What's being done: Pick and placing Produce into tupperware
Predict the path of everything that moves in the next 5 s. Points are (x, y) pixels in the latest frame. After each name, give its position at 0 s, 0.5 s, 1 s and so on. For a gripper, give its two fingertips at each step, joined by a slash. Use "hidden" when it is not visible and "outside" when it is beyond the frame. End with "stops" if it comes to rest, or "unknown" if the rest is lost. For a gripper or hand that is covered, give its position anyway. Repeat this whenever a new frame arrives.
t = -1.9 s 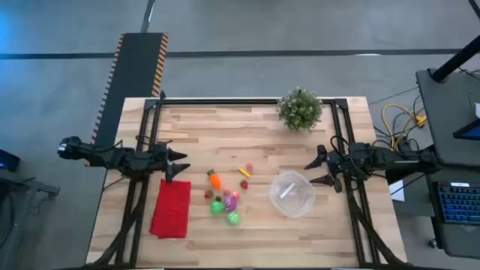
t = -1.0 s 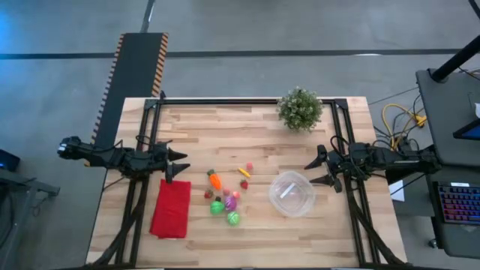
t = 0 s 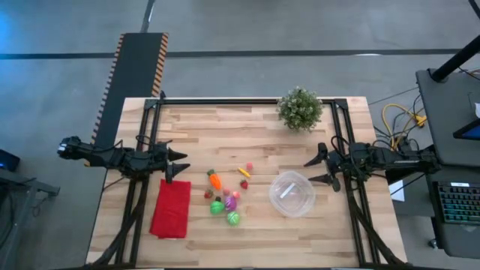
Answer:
robot's left gripper: (187, 156)/(189, 164) (187, 156)/(189, 164) (187, 154)/(190, 161) (189, 153)/(190, 159) (187, 147)/(185, 151) (183, 141)/(178, 143) (182, 136)/(177, 139) (192, 149)/(190, 152) (194, 161)/(192, 164) (194, 166)/(193, 170) (194, 168)/(192, 171)
robot's right gripper: (307, 178)/(304, 166) (306, 171)/(303, 160) (317, 157)/(312, 146) (316, 157)/(312, 145) (329, 146)/(323, 134) (330, 123)/(328, 117) (304, 125)/(305, 119) (270, 156)/(279, 149) (247, 168)/(258, 161) (244, 171)/(253, 166) (242, 169)/(251, 164)

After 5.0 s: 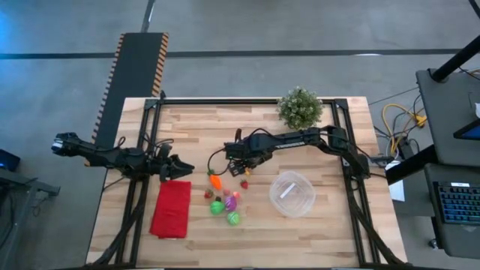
robot's right gripper: (242, 169)/(251, 164) (245, 165)/(253, 161) (245, 167)/(253, 164) (247, 168)/(253, 165) (247, 168)/(250, 166) (264, 170)/(270, 167) (285, 179)/(293, 176) (273, 155)/(283, 153) (268, 158)/(278, 155) (270, 158)/(276, 156) (272, 157)/(275, 156)

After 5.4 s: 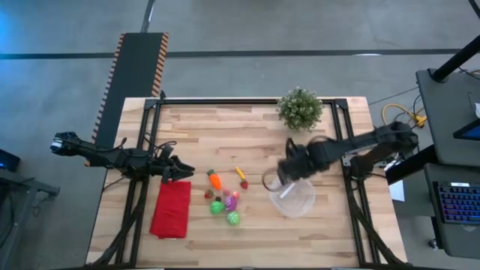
red toy strawberry: (244, 184) (244, 184) hidden (244, 184) (254, 184) (270, 184) (287, 184) (294, 186) stops
robot's right gripper: (294, 175)/(298, 174) (290, 184)/(297, 182) (261, 177)/(270, 173) (242, 187)/(251, 179) (241, 187)/(248, 182) (257, 174)/(262, 169) (281, 183)/(287, 180) (290, 185)/(300, 181) (257, 166)/(266, 161) (240, 173)/(248, 167) (236, 175)/(243, 170)

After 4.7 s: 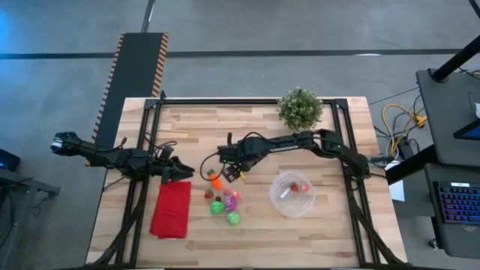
yellow toy corn: (241, 173) (241, 173) hidden hidden hidden hidden hidden (266, 167) (266, 167) hidden hidden
robot's right gripper: (235, 174)/(243, 168) (238, 176)/(244, 171) (241, 175)/(243, 173) (239, 169)/(240, 169) (254, 165)/(256, 163) (269, 174)/(271, 172) (266, 171)/(273, 163) (262, 172)/(267, 164) (263, 172)/(266, 167) (263, 168)/(263, 168) (287, 182)/(287, 182)

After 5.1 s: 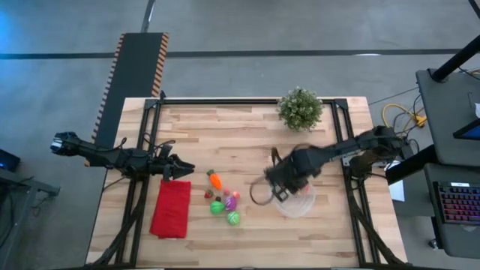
robot's left gripper: (194, 166)/(194, 170) (195, 167)/(194, 171) (195, 166)/(194, 170) (195, 166)/(194, 170) (195, 166)/(194, 170) (195, 164)/(193, 168) (195, 166)/(194, 170) (194, 170)/(194, 175) (176, 168)/(178, 177) (181, 180)/(183, 188) (182, 183)/(183, 192)
robot's right gripper: (293, 189)/(294, 189) (302, 198)/(302, 198) (298, 200)/(298, 200) (300, 196)/(301, 195) (285, 188)/(293, 184) (249, 143)/(256, 139) (250, 148)/(257, 143) (236, 160)/(241, 154) (232, 157)/(237, 152) (220, 170)/(225, 165) (215, 174)/(221, 169)

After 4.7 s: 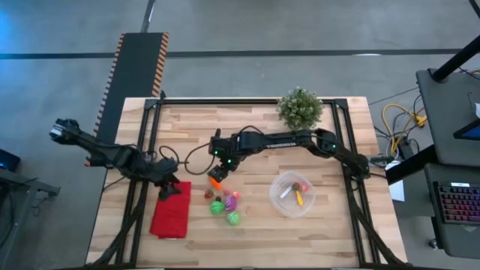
orange toy carrot: (215, 179) (215, 179) (215, 179) (215, 179) hidden hidden hidden hidden (280, 171) stops
robot's left gripper: (180, 183)/(181, 192) (183, 179)/(184, 186) (168, 216)/(166, 222) (159, 235)/(158, 242) (161, 218)/(162, 225) (165, 210)/(166, 217) (165, 207)/(166, 214) (168, 200)/(169, 206) (168, 198)/(170, 205) (168, 195)/(170, 202) (167, 194)/(169, 200)
robot's right gripper: (218, 175)/(224, 171) (213, 167)/(218, 162) (220, 167)/(225, 161) (216, 173)/(221, 167) (213, 183)/(218, 177) (209, 186)/(213, 179) (217, 175)/(220, 169) (245, 177)/(250, 169) (278, 165)/(286, 159) (280, 167)/(289, 161) (283, 173)/(287, 163)

